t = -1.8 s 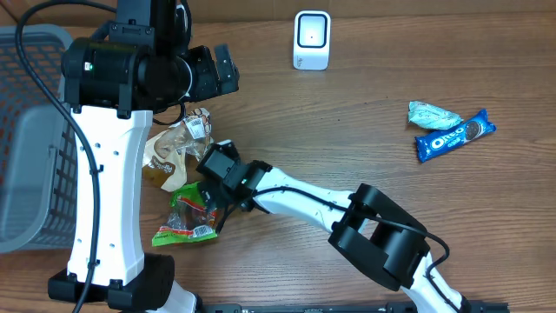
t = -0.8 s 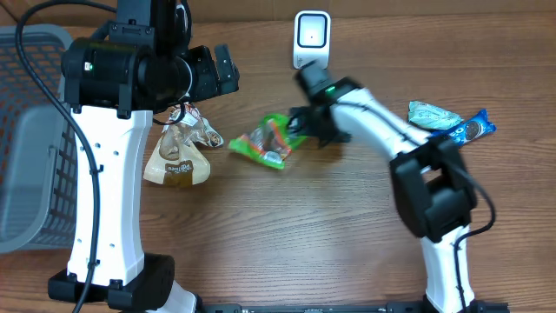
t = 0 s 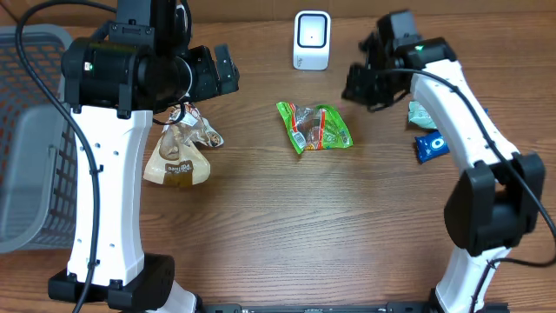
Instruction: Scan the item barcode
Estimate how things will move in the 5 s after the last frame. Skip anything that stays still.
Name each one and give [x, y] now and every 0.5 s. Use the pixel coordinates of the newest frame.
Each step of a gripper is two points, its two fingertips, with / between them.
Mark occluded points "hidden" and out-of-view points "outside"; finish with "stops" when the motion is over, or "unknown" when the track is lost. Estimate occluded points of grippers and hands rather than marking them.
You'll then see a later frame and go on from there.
green snack bag: [314, 128] [314, 128] [312, 132] [310, 135] [306, 142] [308, 141] [308, 142] [308, 142] [313, 136] [324, 103] [350, 70]
robot's right gripper: [342, 95]/[343, 95] [306, 114]/[306, 114] [301, 127]/[301, 127] [308, 120]/[309, 121] [293, 144]/[295, 145] [315, 97]/[344, 94] [311, 130]/[334, 113] [300, 143]/[317, 128] [313, 146]/[314, 146] [338, 97]/[338, 97] [367, 70]/[367, 70]

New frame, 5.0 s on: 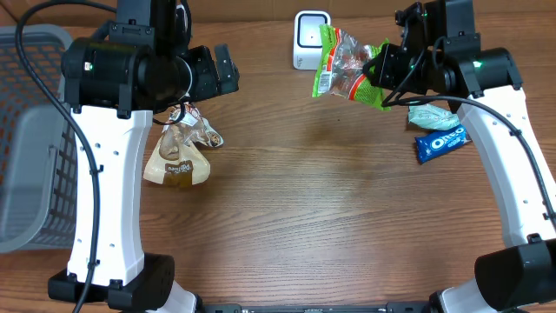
green snack bag: [350, 70] [336, 27] [334, 9] [334, 8] [328, 7] [334, 3] [324, 4] [346, 18] [390, 40] [441, 69] [461, 89]
robot's right gripper: [367, 70]/[367, 70] [370, 33]/[370, 33] [343, 4]/[343, 4] outside outside outside [322, 5]/[322, 5] outside [313, 23]/[313, 23] [469, 77]/[469, 77] [474, 107]/[490, 124]

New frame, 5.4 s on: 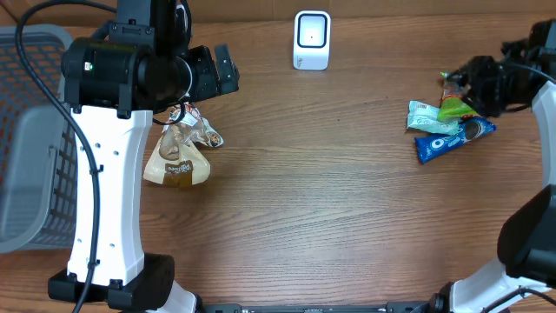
beige and brown snack pouch: [181, 148] [181, 148] [179, 147] [177, 146] [201, 145] [256, 143] [277, 139] [272, 140] [270, 141] [267, 140] [254, 139]
robot's left gripper: [182, 90]/[232, 74] [182, 90]/[232, 74] [157, 73]/[207, 52] [129, 74]/[177, 47] stops
robot's right gripper: [442, 78]/[457, 95] [300, 76]/[323, 82] [190, 136]/[218, 132] [180, 151]/[210, 144] [212, 156]/[231, 154] [287, 166]/[325, 157] [307, 79]/[346, 89] [290, 141]/[294, 142] [330, 148]/[347, 152] [280, 122]/[307, 138] [254, 122]/[282, 136]

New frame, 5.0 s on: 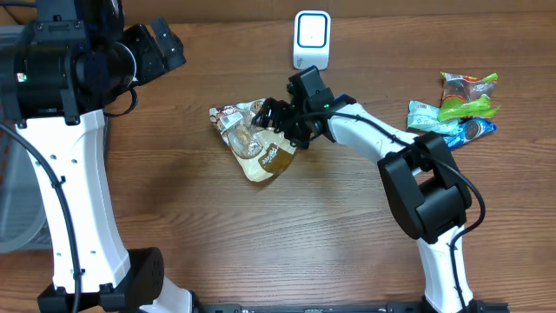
beige and brown snack pouch: [254, 139] [246, 149] [300, 160] [300, 160] [300, 160] [304, 159] [305, 120] [314, 90] hidden [349, 14] [346, 15]
robot's right gripper: [254, 122]/[282, 136] [267, 145]/[267, 145] [316, 156]/[343, 158] [302, 133]/[330, 116] [293, 156]/[314, 138] [302, 157]/[303, 156] [301, 113]/[302, 112] [312, 91]/[313, 90] [347, 17]/[348, 17] [357, 1]/[357, 1] [347, 18]/[348, 18]

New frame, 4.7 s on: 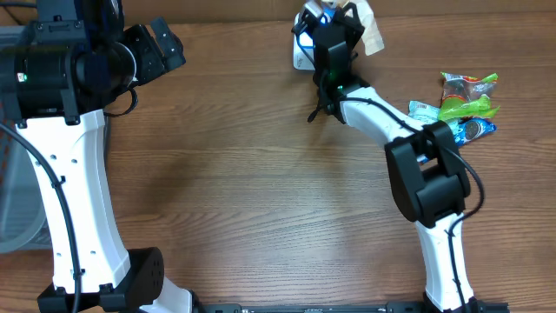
beige and brown snack pouch: [349, 14] [343, 15] [338, 19] [334, 24] [335, 23] [327, 37] [416, 59] [456, 72] [423, 71] [409, 70] [409, 70]
robot's right gripper: [352, 14]/[352, 13] [347, 8]/[347, 8] [341, 15]/[341, 15] [337, 21]/[338, 21] [339, 17]/[340, 16] [331, 32]/[331, 31] [387, 57]/[388, 57] [473, 91]/[480, 97] [462, 91]/[479, 106] [448, 88]/[473, 100] [394, 119]/[439, 117]

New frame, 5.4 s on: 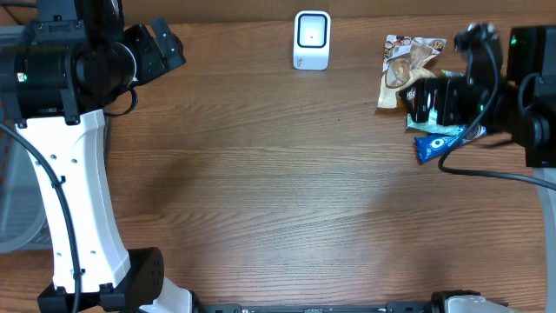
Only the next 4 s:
robot's left gripper: [128, 74]/[176, 47] [128, 74]/[176, 47] [129, 74]/[176, 47] [129, 74]/[176, 47] [128, 74]/[176, 47] [130, 87]/[178, 59] [144, 70]/[199, 64] [163, 155]/[211, 159] [162, 180]/[209, 185]
robot's right gripper: [403, 87]/[452, 82] [418, 93]/[475, 83] [414, 163]/[465, 156] [406, 179]/[454, 173] stops

